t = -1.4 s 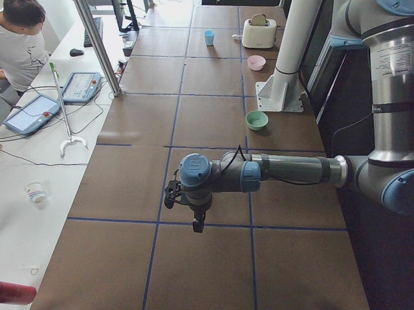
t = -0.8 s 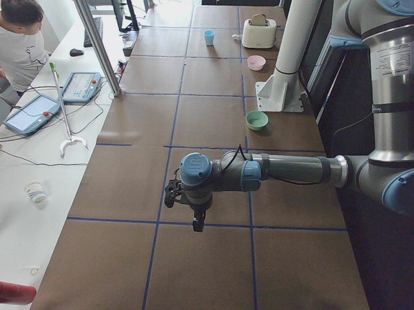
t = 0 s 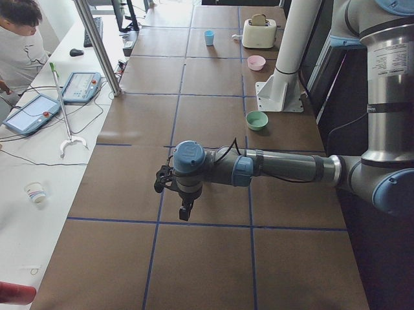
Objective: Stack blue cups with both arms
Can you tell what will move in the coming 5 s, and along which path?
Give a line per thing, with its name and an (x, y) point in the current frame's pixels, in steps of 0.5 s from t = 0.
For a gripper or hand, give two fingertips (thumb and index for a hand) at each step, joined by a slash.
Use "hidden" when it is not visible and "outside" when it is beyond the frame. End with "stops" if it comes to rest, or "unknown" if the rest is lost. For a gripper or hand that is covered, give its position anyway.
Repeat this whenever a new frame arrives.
light blue cup: hidden hidden hidden (203, 170) (203, 170) (202, 170) (196, 156) (194, 136) (198, 108) (202, 100) (206, 92)
hand on the left: (10, 90)/(9, 94) (9, 90)/(8, 94) (9, 89)/(6, 94) (9, 88)/(6, 93) (9, 85)/(7, 90) (10, 82)/(8, 87) (12, 82)/(10, 87) (18, 82)/(17, 87) (31, 80)/(30, 86) (33, 62)/(34, 67) (35, 43)/(38, 49)
hand on the right: outside outside outside (45, 54)/(49, 55) (38, 57)/(42, 59) (31, 60)/(35, 63) (30, 59)/(34, 63) (31, 60)/(34, 65) (32, 66)/(35, 70) (34, 64)/(37, 69) (37, 63)/(39, 67)
robot's left gripper: (188, 216)/(194, 194) (186, 203)/(193, 182) (191, 187)/(194, 168) (195, 185)/(196, 167) (200, 182)/(201, 166) (203, 179)/(203, 171) (200, 169)/(200, 169) (192, 140)/(192, 139) (201, 107)/(201, 107) (207, 91)/(207, 90) (209, 91)/(209, 90)

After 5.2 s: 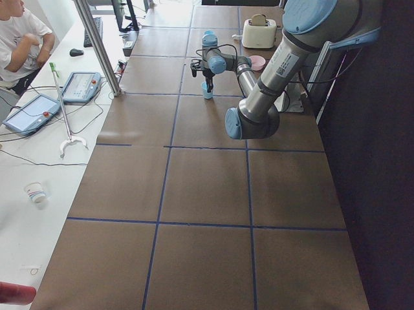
light blue cup: (209, 38) (209, 38) (209, 38) (209, 38) (209, 38) (209, 38) (209, 38) (209, 38) (209, 38) (208, 40) (204, 46)
hand on the left: (36, 37)/(39, 43) (35, 26)/(37, 28) (34, 15)/(36, 13) (33, 6)/(35, 1) (32, 7)/(34, 2) (29, 10)/(29, 4) (24, 13)/(23, 7) (23, 14)/(21, 8) (20, 14)/(14, 8) (20, 15)/(11, 10) (21, 17)/(13, 14)
robot's left gripper: (209, 91)/(209, 90) (210, 92)/(208, 82) (197, 114)/(201, 102) (180, 170)/(189, 154) (188, 227)/(196, 204) (192, 234)/(200, 210) (192, 234)/(200, 210) (192, 233)/(200, 209) (192, 230)/(200, 206) (192, 230)/(200, 206) (195, 235)/(202, 210)
robot's right gripper: (218, 4)/outside (218, 4)/outside (217, 4)/outside (213, 5)/(211, 0) (209, 8)/(208, 3) (205, 19)/(204, 13) (205, 29)/(204, 24) (209, 33)/(208, 27) (211, 36)/(210, 31) (210, 36)/(210, 35) (205, 36)/(205, 36)

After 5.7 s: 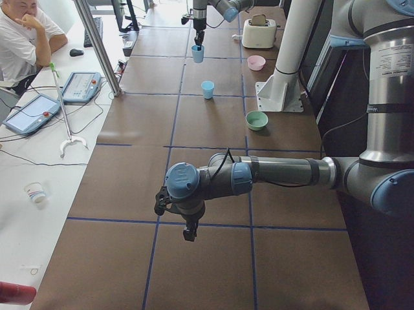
light blue cup: (198, 54) (201, 63) (204, 72) (206, 78) (207, 83) (208, 87) stops
hand on the left: (23, 21)/(15, 20) (23, 20)/(15, 20) (24, 20)/(16, 21) (25, 20)/(17, 21) (26, 21)/(18, 22) (27, 21)/(19, 23) (28, 22)/(21, 24) (28, 23)/(22, 26) (28, 24)/(21, 27) (28, 24)/(21, 27) (29, 20)/(23, 23)
robot's right gripper: (200, 50)/(200, 50) (203, 68)/(204, 68) (206, 72)/(206, 72) (209, 74)/(210, 74) (211, 77)/(212, 74) (208, 74)/(213, 67) (196, 49)/(198, 42) (201, 17)/(199, 12) (215, 5)/(212, 0) (218, 6)/(216, 1) (218, 6)/(216, 1)

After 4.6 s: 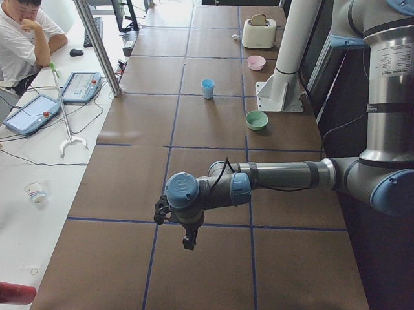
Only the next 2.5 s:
hand on the left: (28, 24)/(21, 27) (29, 19)/(24, 22) (30, 15)/(27, 18) outside outside outside

